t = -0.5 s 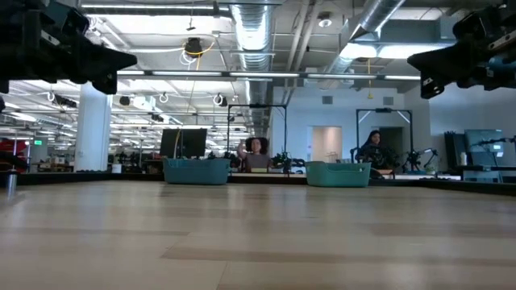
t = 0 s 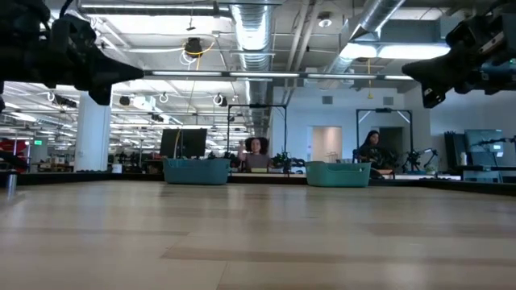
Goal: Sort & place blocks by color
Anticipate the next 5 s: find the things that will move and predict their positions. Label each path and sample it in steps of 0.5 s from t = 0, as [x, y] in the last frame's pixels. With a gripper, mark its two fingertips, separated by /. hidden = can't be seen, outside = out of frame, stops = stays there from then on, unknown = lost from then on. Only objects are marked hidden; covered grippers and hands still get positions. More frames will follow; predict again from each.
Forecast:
robot's left gripper: [142, 77]/[142, 77] [135, 49]/[135, 49] [137, 57]/[137, 57] [143, 80]/[143, 80] stops
robot's right gripper: [403, 70]/[402, 72] [417, 40]/[416, 41] [422, 54]/[420, 55] [422, 58]/[420, 59] stops

